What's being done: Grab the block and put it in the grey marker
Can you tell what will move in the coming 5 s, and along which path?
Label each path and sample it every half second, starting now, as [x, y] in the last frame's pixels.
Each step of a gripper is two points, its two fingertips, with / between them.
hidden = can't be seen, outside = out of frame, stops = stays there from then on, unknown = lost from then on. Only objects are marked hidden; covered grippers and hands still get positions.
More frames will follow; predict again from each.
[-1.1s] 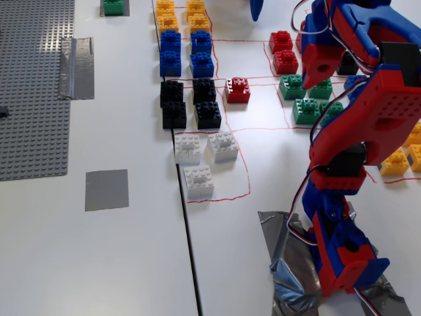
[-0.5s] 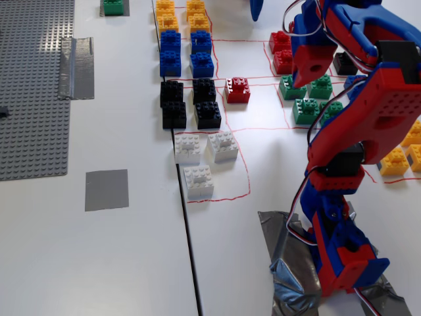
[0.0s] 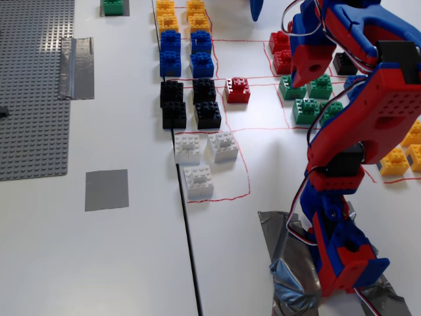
red block: [237, 90] [237, 90] [237, 90] [237, 90] [238, 90] [240, 84] [207, 70] [127, 102] [112, 158] [107, 178] [112, 180]
red and blue gripper: [293, 81]/[293, 86] [269, 77]/[271, 91] [246, 73]/[249, 96] [241, 74]/[244, 99] [239, 78]/[242, 101] [240, 72]/[246, 94] [202, 57]/[220, 78] [112, 92]/[146, 106] [92, 154]/[131, 156] [87, 174]/[125, 172] [93, 176]/[129, 175]

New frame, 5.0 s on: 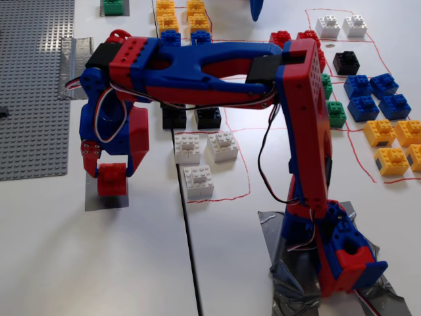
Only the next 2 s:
red block: [112, 180] [120, 182] stops
red and blue gripper: [93, 176]/[129, 175] [112, 155]/[120, 158] [130, 98]/[138, 103] [204, 51]/[209, 56] [274, 50]/[277, 55]

